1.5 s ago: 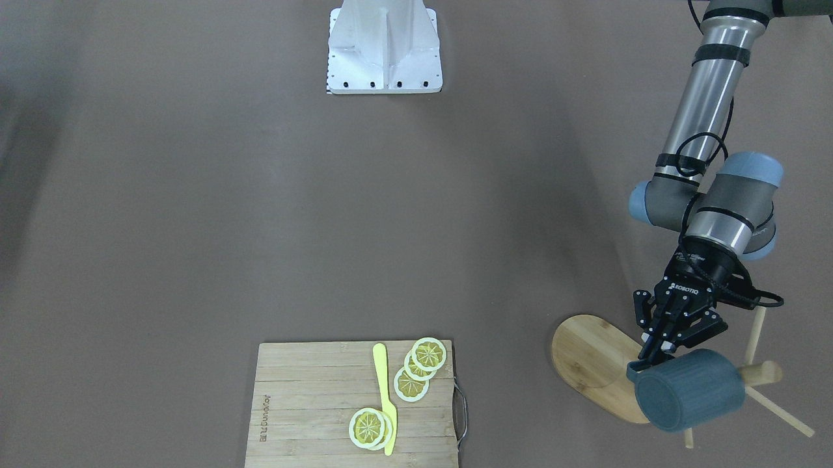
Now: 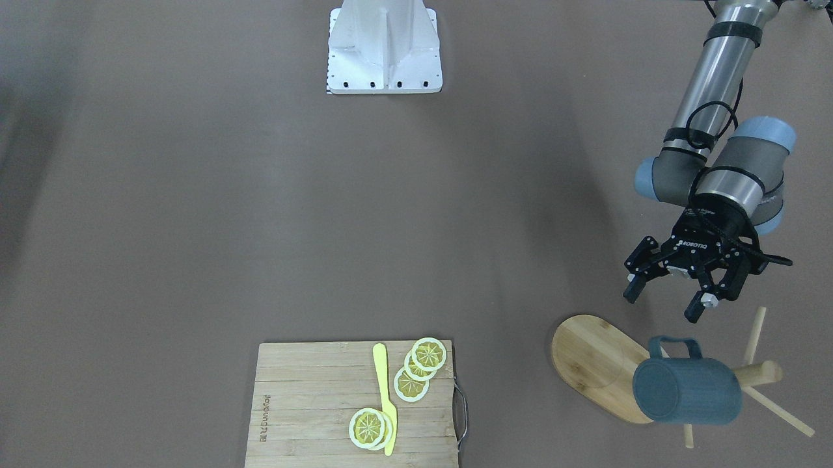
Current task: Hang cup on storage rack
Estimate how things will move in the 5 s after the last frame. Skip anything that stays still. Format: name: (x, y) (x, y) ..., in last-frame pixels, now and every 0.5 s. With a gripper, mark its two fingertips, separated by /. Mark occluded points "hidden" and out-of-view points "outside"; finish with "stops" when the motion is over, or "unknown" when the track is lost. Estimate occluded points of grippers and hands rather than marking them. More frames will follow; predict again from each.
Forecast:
robot's left gripper: (630, 304)/(686, 321) (634, 268)/(694, 280) (628, 213)/(668, 204) (679, 200)/(675, 165) (758, 216)/(715, 179) outside/(808, 211) outside outside outside outside outside

